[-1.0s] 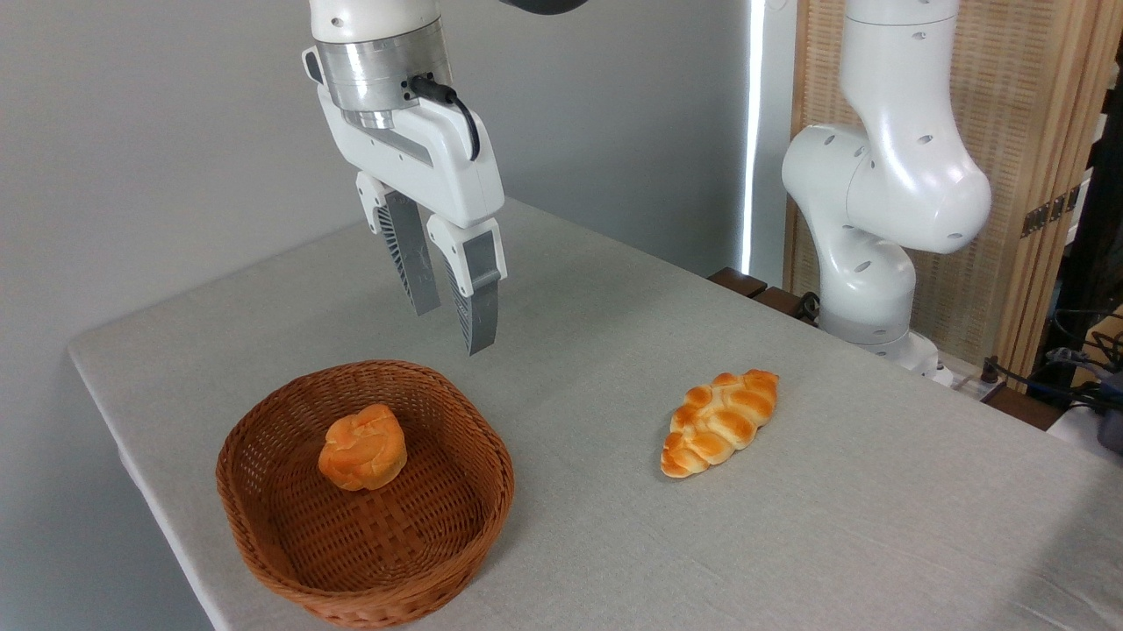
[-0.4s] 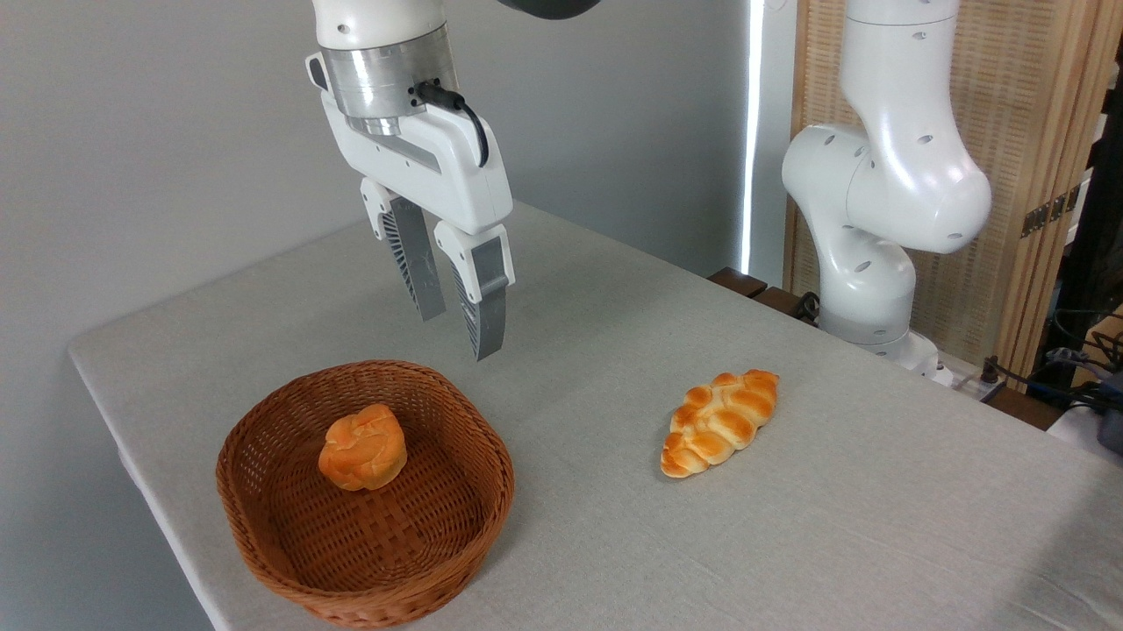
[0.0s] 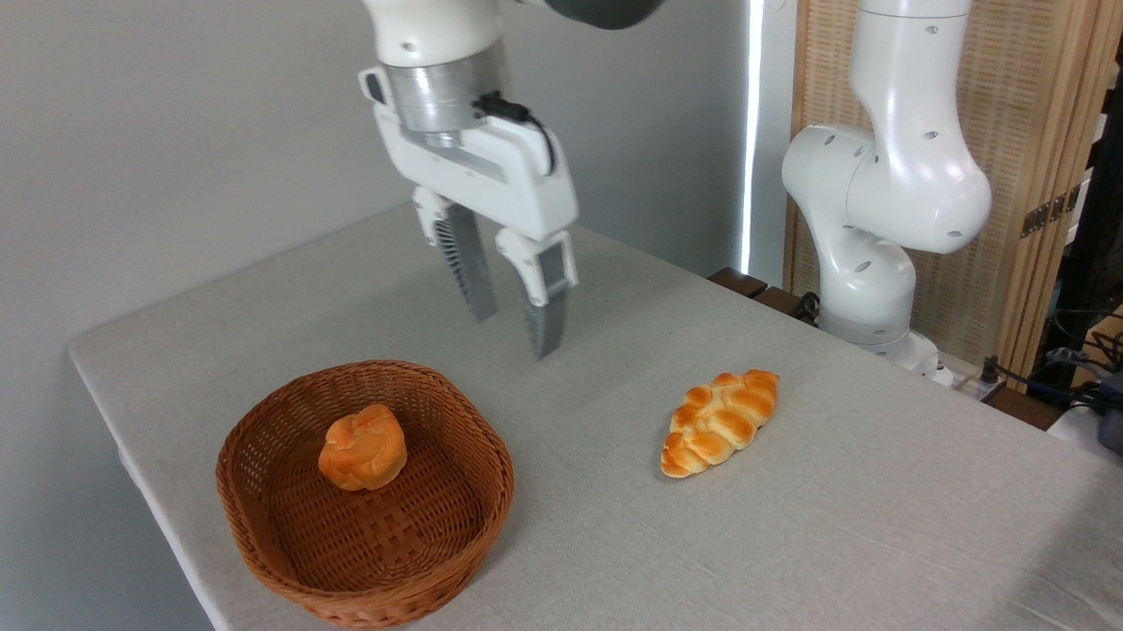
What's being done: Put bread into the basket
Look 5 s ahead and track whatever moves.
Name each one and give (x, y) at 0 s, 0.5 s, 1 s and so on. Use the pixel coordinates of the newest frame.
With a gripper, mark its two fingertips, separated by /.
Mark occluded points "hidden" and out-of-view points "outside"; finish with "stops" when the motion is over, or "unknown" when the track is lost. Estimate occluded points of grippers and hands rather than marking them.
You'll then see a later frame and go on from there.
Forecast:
long braided bread: (719, 422) (719, 422) (719, 422) (718, 421) (718, 421) (719, 422) (683, 404) (621, 373) (463, 368) (407, 436) (394, 457)
robot gripper: (486, 317)/(547, 354) (586, 361)/(651, 398) (651, 389)/(712, 422) (691, 410)/(747, 443) (697, 421)/(753, 454) (703, 423)/(741, 446) (667, 402)/(696, 420) (604, 365)/(628, 380) (446, 359)/(467, 380) (386, 428)/(407, 449) (374, 451)/(395, 475)

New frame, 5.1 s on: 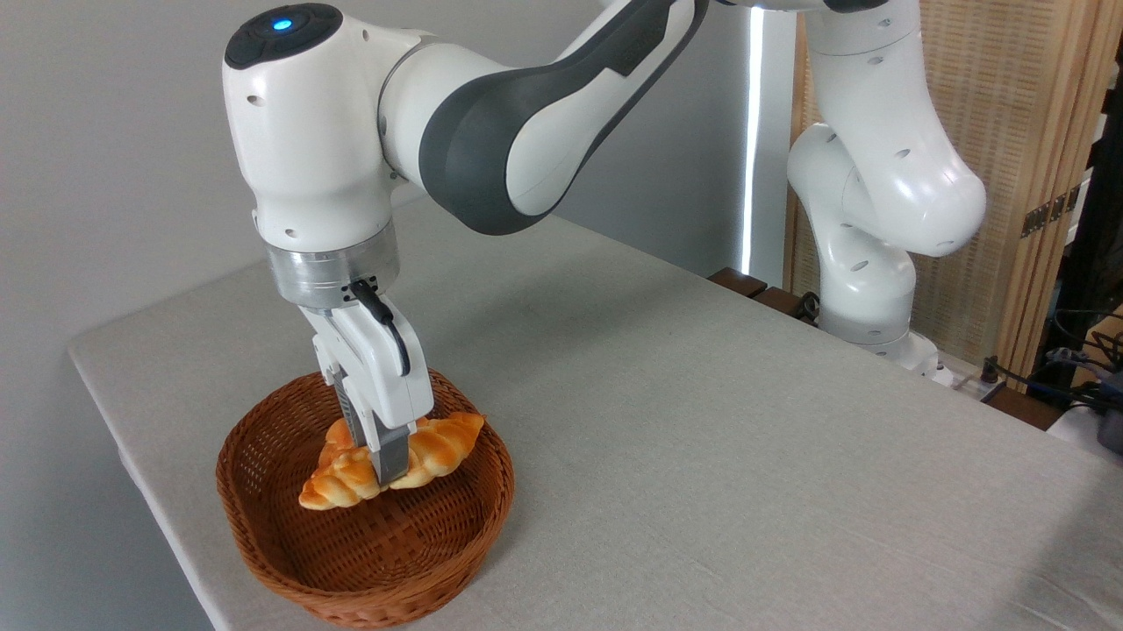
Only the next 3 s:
long braided bread: (391, 461) (397, 475) (402, 496) stops
robot gripper: (372, 456)/(393, 480) (365, 449)/(402, 493) (368, 433)/(407, 481) (387, 358)/(436, 413) (415, 313)/(467, 352) (411, 323)/(468, 361) (415, 325)/(477, 363)

